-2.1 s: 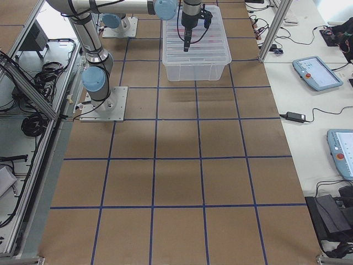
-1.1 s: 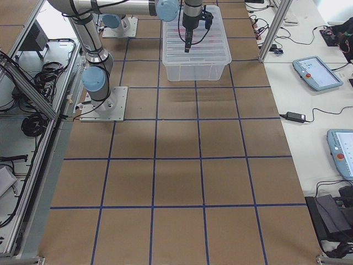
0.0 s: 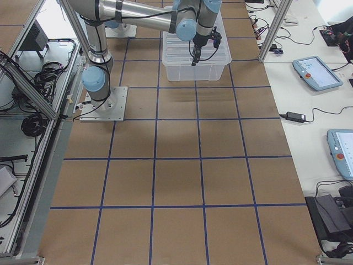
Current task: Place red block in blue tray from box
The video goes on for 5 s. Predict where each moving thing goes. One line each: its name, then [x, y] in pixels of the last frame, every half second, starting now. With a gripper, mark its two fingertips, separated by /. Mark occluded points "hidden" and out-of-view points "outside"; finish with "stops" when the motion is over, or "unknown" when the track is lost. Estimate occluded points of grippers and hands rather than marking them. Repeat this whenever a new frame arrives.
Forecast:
clear plastic box lid: [194, 32] [194, 32] [194, 33] [194, 35] [195, 40] [195, 45] [195, 50] [196, 53] stops
robot's left gripper: outside outside outside outside outside outside outside outside outside outside/[194, 7] [194, 12]/[194, 19]
robot's right gripper: [194, 55]/[194, 66] [196, 58]/[195, 69] [196, 62]/[196, 72] [196, 66]/[196, 76] [197, 74]/[198, 83] [198, 80]/[199, 90] [198, 84]/[200, 94] [199, 88]/[202, 98] stops

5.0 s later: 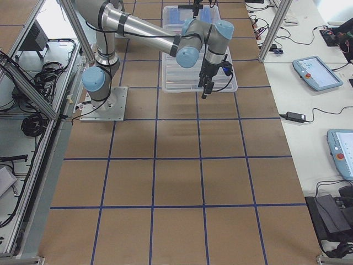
robot's left gripper: [194, 11]/[194, 18] [194, 19]/[194, 26] [191, 27]/[191, 34] [190, 31]/[190, 37] [193, 31]/[193, 34] [196, 24]/[196, 26] [197, 6]/[198, 9] outside [189, 4]/[190, 6] [188, 11]/[189, 13] outside/[192, 3]
robot's right gripper: [200, 88]/[203, 99] [201, 78]/[204, 89] [202, 74]/[205, 85] [203, 69]/[204, 80] [203, 69]/[204, 80] [203, 71]/[204, 83] [203, 84]/[203, 96] [203, 92]/[204, 104] [202, 95]/[203, 108] stops

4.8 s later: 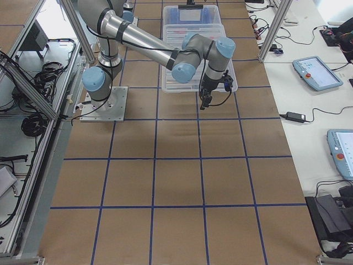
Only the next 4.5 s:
clear plastic box lid: [196, 55] [196, 54] [196, 49] [196, 44] [195, 40] [195, 37] [194, 34] stops
robot's left gripper: [189, 4]/[191, 8] outside outside outside outside outside outside stops
robot's right gripper: [201, 97]/[201, 109] [201, 94]/[201, 107] [201, 88]/[202, 100] [201, 80]/[202, 92] [201, 72]/[202, 84] [201, 68]/[201, 79] [201, 66]/[201, 77] [201, 65]/[201, 77] [201, 60]/[201, 72] [192, 50]/[192, 62]

